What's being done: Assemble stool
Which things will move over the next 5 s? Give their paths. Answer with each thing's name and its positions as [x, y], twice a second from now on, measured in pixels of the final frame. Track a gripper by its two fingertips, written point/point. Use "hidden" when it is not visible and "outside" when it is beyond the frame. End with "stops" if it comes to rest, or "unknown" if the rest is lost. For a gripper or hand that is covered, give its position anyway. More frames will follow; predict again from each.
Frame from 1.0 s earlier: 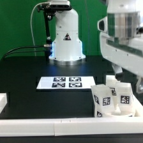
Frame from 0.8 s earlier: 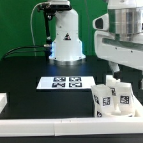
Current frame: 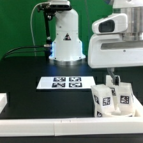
white tagged stool leg: [125, 98] [125, 98] [125, 98] [125, 98] [125, 99] [125, 99] [126, 99] [129, 98] [130, 99] [131, 99] [132, 99]
white tagged stool leg: [103, 99] [103, 99] [103, 99] [103, 99] [102, 99] [100, 98] [99, 97] [101, 98] [102, 99] [103, 99] [104, 100]
white tagged stool leg: [113, 89] [113, 89] [113, 89] [113, 89] [114, 89] [116, 90] [118, 90] [116, 90] [114, 90] [112, 90] [110, 89]
gripper: [119, 84]/outside [124, 85]/outside [125, 86]/[138, 80] [129, 97]/[131, 88] [125, 96]/[127, 91] [120, 95]/[129, 93] [118, 94]/[132, 94] [123, 92]/[137, 95] [126, 92]/[137, 96] [134, 91]/[136, 96] [134, 89]/[137, 98]

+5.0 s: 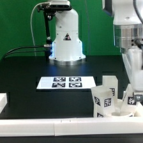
white tagged stool leg: [132, 99] [132, 99] [132, 99] [132, 99] [132, 99] [132, 99] [132, 99] [131, 100] [127, 101] [121, 102] [115, 102]
white tagged stool leg: [104, 100] [104, 100] [104, 100] [104, 100] [104, 100] [104, 100] [104, 100] [103, 99] [100, 95] [100, 92] [102, 91]
white tagged stool leg: [110, 89] [110, 89] [110, 89] [110, 89] [110, 89] [110, 89] [110, 89] [112, 89] [120, 90] [127, 92] [131, 94]
gripper: [134, 89]/[137, 98] [133, 82]/outside [128, 81]/outside [124, 84]/outside [130, 85]/outside [130, 88]/[141, 80] [132, 99]/[132, 88] [130, 96]/[132, 91] [125, 95]/[133, 92] [120, 93]/[133, 93] [111, 94]/[126, 95]

